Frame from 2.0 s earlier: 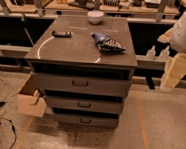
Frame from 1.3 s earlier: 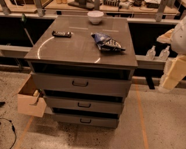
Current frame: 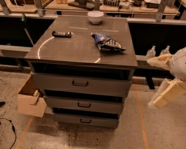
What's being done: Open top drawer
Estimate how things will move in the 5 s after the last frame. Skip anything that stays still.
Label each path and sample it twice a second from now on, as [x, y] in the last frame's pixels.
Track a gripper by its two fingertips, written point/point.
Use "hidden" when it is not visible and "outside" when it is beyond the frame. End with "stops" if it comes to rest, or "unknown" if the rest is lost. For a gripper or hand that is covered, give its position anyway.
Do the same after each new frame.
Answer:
robot gripper: [148, 61]/[151, 106] [137, 79]/[137, 99] [128, 92]/[128, 94] [118, 93]/[118, 95] [109, 92]/[109, 94] [110, 88]/[110, 91] [110, 88]/[109, 91] [110, 82]/[104, 93] [109, 82]/[105, 89] [107, 81]/[106, 85] [106, 79]/[105, 80]

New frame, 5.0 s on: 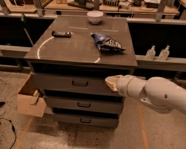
gray top drawer: [81, 81] [81, 81] [81, 81] [81, 81] [81, 81] [81, 81] [81, 81] [81, 81] [81, 83] [80, 84] [80, 85]
robot gripper: [106, 79]/[105, 80] [106, 76]/[105, 77] [105, 74]/[105, 76] [105, 74]/[105, 76] [106, 73]/[105, 75] [106, 73]/[105, 75] [105, 74]/[105, 75] [106, 76]/[106, 78] [108, 79]/[108, 81] [109, 81]/[109, 83] [108, 84]/[108, 86]

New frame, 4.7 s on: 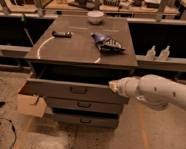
gray top drawer: [80, 85] [80, 85] [80, 85] [80, 85] [80, 85] [80, 85] [80, 85] [79, 85] [79, 87] [78, 89] [78, 92]
robot gripper: [109, 82]/[109, 84] [108, 85]/[108, 87] [106, 84]/[106, 86] [105, 82]/[105, 84] [103, 79]/[104, 82] [103, 79]/[103, 81] [103, 80]/[104, 82] [104, 82]/[105, 84] [105, 85]/[106, 88] [105, 90]/[107, 93] [106, 95]/[107, 98]

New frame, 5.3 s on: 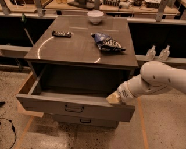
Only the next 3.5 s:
gray top drawer: [78, 93] [77, 96] [76, 99] [76, 101] stops
robot gripper: [107, 98]/[108, 101] [108, 103]/[109, 106] [108, 109]/[110, 112] [109, 114]/[111, 117] [109, 108]/[111, 110] [113, 94]/[115, 97] [124, 77]/[124, 79] [129, 60]/[130, 63]

